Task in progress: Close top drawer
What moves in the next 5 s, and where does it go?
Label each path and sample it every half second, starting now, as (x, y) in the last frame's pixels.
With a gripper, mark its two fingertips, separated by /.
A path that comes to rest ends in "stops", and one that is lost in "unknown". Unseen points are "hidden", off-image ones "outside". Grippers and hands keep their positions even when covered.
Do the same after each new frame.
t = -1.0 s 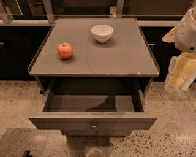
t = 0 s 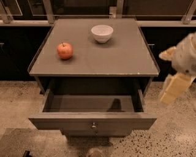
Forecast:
gray wooden drawer: (94, 105) (94, 105) (94, 105) (94, 105) (94, 105) (94, 105) (94, 105) (94, 103) (94, 101) (94, 96) (94, 94)
yellow-fingered robot gripper: (161, 104)/(159, 56) (154, 101)/(153, 69) (147, 98)/(147, 82) (140, 100)/(141, 95) (136, 111)/(136, 108) (125, 129)/(125, 126) (119, 136)/(120, 133) (120, 130)/(120, 128) (120, 125)/(120, 122) (121, 119)/(122, 117) (123, 113)/(124, 110)

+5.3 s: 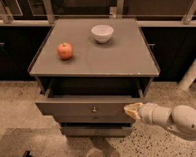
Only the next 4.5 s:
gray wooden drawer: (94, 92) (95, 89) (95, 87) (95, 86) (95, 84) stops
yellow-fingered robot gripper: (124, 109)/(126, 106) (126, 107)/(127, 104) (127, 105)/(129, 102) (127, 103)/(129, 100) (127, 101)/(130, 98) (128, 99)/(130, 97) (128, 99)/(130, 97) (132, 113)/(134, 111) (133, 119)/(135, 117) (133, 119)/(135, 118)

